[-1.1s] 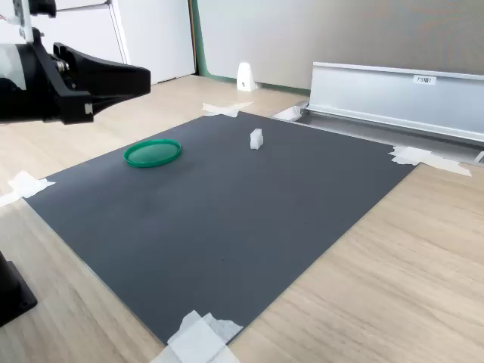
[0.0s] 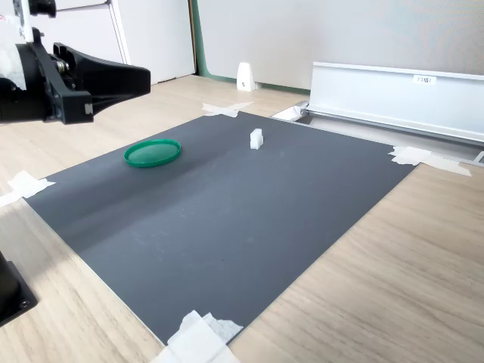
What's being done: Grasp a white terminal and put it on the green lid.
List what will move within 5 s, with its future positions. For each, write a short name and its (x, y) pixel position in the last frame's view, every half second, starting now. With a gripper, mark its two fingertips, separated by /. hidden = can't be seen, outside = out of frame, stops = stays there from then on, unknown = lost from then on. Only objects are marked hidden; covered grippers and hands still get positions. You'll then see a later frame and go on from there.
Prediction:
black robot gripper: (148, 79)/(150, 83) (156, 86)/(158, 89) (172, 61)/(175, 63) (223, 41)/(231, 39) (228, 57)/(249, 60) (218, 78)/(263, 83) (229, 93)/(269, 100) (238, 113)/(278, 118) (240, 118)/(279, 123) (238, 113)/(278, 117) (239, 124)/(281, 129)

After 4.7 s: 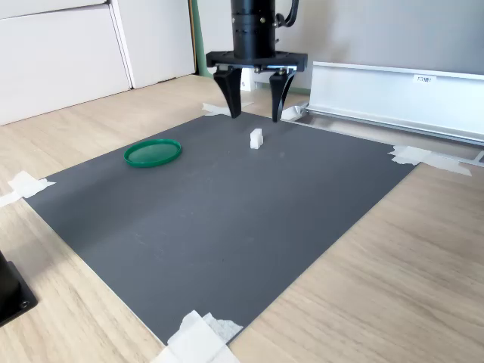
white terminal: (256, 139) (256, 139) (256, 139) (256, 139) (233, 129) (192, 123) (153, 137) (152, 142) (151, 146) stops
black robot gripper: (234, 117)/(275, 122) (242, 128)/(284, 133) (236, 135)/(277, 141) (234, 144)/(269, 150) (220, 134)/(242, 138) (186, 129)/(199, 130) (147, 144)/(160, 144) (139, 145)/(164, 146) (138, 134)/(169, 135) (160, 90)/(177, 90) outside

